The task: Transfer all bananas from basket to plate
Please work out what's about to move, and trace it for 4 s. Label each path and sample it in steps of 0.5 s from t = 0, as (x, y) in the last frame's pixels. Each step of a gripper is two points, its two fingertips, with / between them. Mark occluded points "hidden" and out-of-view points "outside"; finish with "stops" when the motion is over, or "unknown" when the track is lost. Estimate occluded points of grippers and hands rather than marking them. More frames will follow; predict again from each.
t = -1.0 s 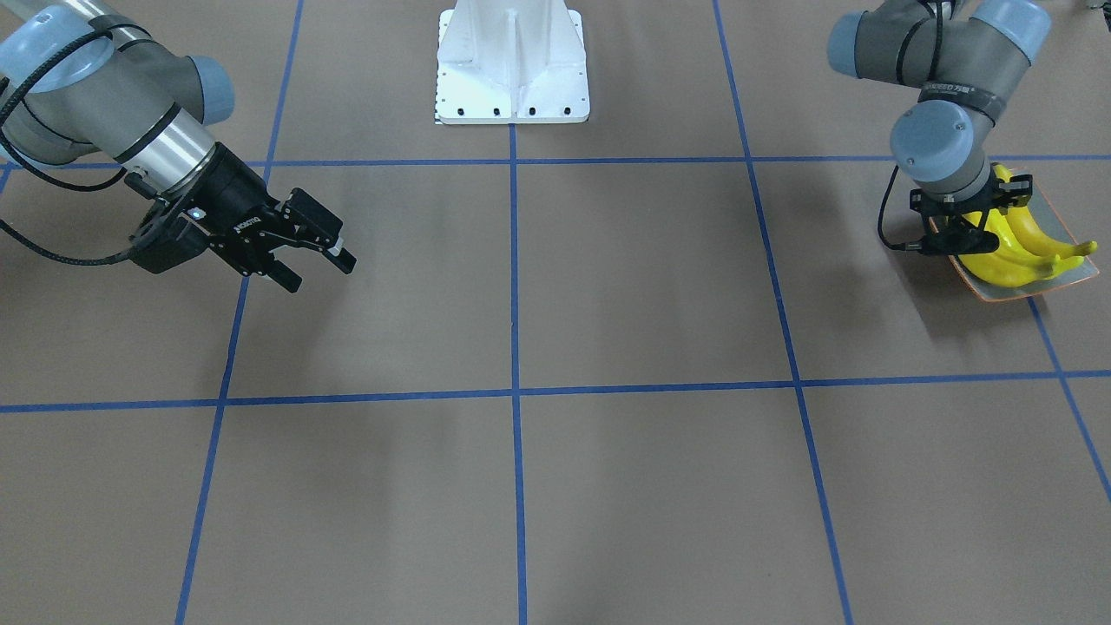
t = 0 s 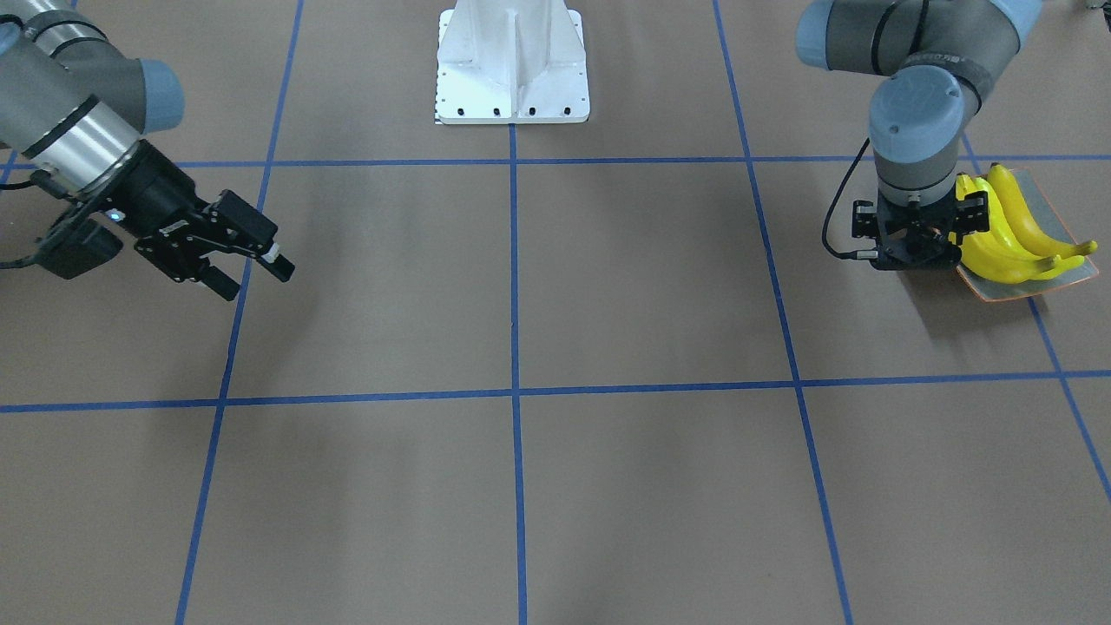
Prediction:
robot's left gripper: (956, 240)/(883, 241) (973, 251)/(891, 244) (1033, 269)/(949, 255) outside/(1064, 282) outside/(1102, 273) outside/(1098, 255) outside/(1088, 222) stops
robot's right gripper: (283, 279)/(233, 296) (130, 307)/(74, 324) outside outside outside outside outside outside outside

